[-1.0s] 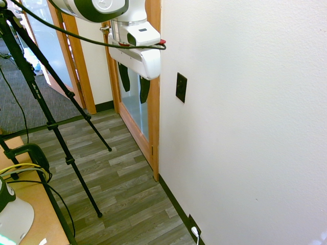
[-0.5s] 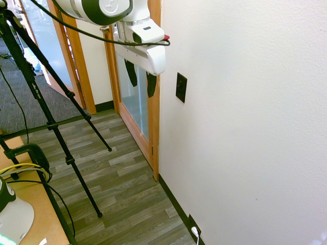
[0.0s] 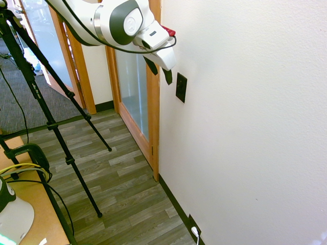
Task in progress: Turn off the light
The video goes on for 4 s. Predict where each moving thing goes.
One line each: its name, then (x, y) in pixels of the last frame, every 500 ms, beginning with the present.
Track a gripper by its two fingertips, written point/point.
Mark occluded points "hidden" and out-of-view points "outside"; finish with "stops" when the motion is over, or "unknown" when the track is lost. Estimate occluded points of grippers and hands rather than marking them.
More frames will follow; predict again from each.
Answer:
gripper: (170, 82)/(157, 74) (173, 83)/(163, 75) (175, 85)/(166, 76) (181, 88)/(172, 79) (183, 86)/(177, 80) (181, 83)/(179, 81) (180, 82)/(180, 82) (180, 85)/(180, 85) (179, 73)/(179, 73)

